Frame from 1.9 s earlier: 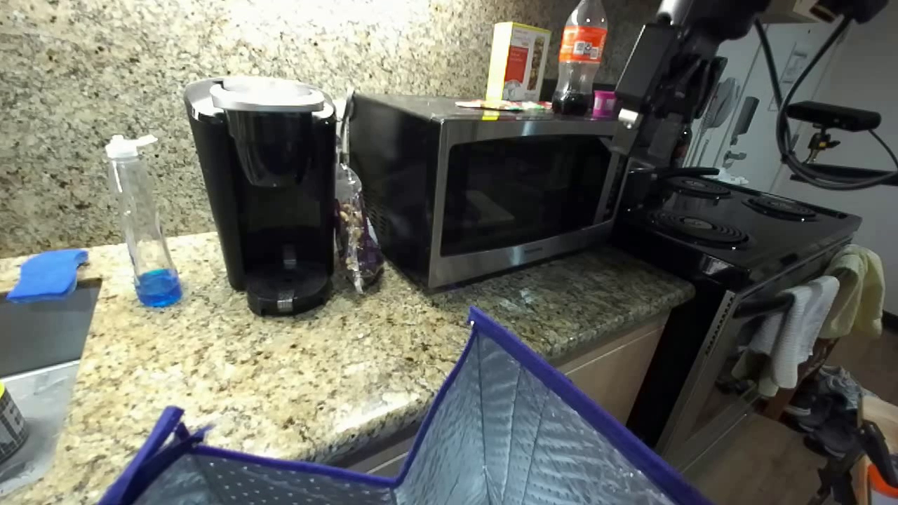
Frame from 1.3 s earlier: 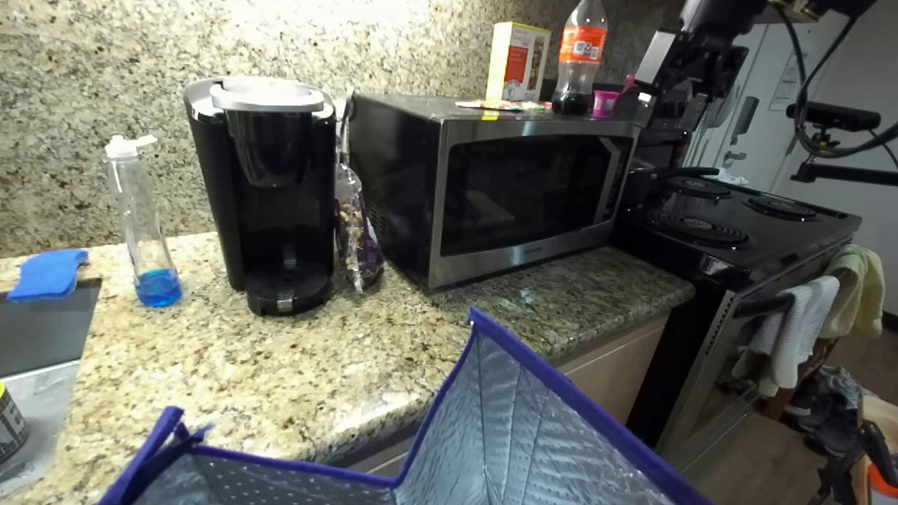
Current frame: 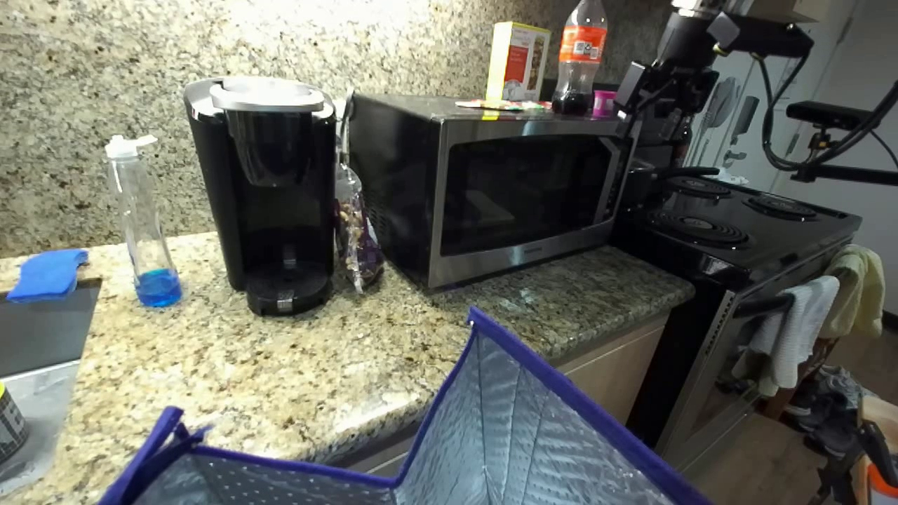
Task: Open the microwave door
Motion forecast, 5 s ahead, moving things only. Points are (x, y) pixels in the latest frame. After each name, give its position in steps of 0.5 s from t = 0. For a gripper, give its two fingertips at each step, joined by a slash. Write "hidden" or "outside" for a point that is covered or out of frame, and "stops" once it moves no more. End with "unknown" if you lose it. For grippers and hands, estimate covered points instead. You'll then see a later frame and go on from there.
black and silver microwave door: (530, 192) (530, 192) (530, 192) (530, 192) (530, 192) (538, 198) (547, 205) (554, 210) stops
gripper: (663, 138)/(621, 138) (638, 142)/(599, 144) (629, 148)/(595, 152) (613, 153)/(598, 157) (610, 154)/(599, 157) (629, 162)/(618, 163) (676, 174)/(654, 176) (731, 160)/(697, 169) (757, 112)/(743, 129) (751, 114)/(736, 130) (709, 109)/(692, 124)

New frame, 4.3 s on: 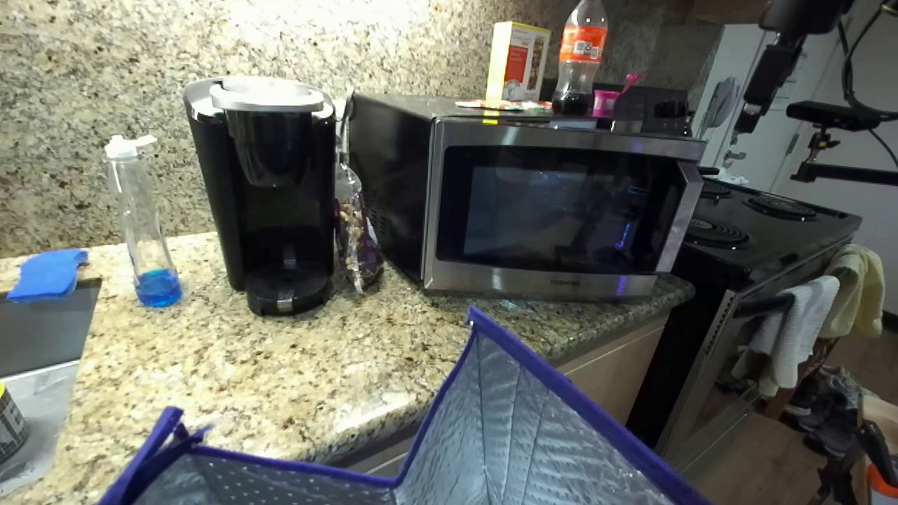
black and silver microwave door: (556, 210) (556, 210) (556, 210) (556, 211) (565, 215) (576, 222) (584, 233) (589, 243) stops
gripper: (757, 114)/(743, 131) (720, 110)/(703, 126) (694, 103)/(677, 123) (668, 125)/(658, 148) (677, 141)/(675, 163) (675, 157)/(685, 176) (676, 164)/(695, 182) (678, 168)/(721, 187) (669, 172)/(742, 184) (659, 156)/(736, 166) (607, 151)/(673, 168)

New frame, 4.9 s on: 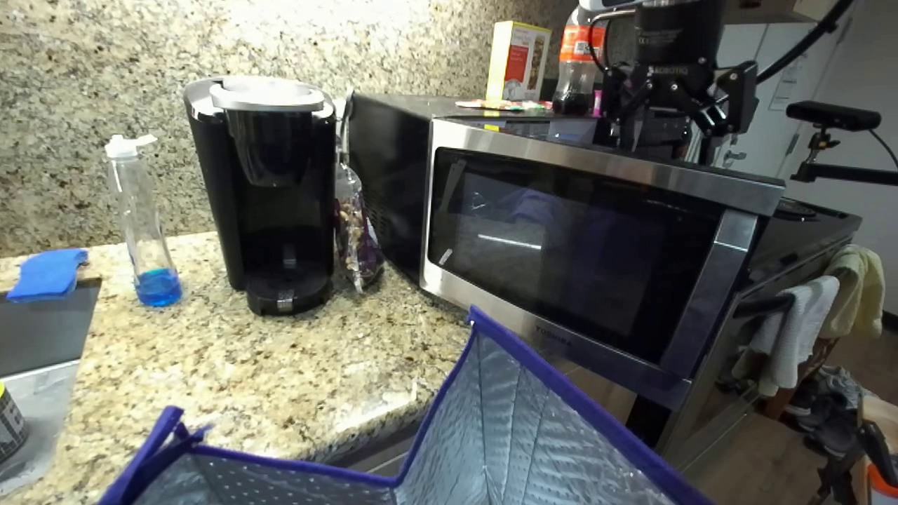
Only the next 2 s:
black and silver microwave door: (591, 247) (590, 248) (586, 258) (568, 270) (560, 274)
gripper: (630, 152)/(702, 166) (562, 173)/(623, 198) (554, 204)/(623, 231) (565, 208)/(633, 234) (616, 211)/(674, 235)

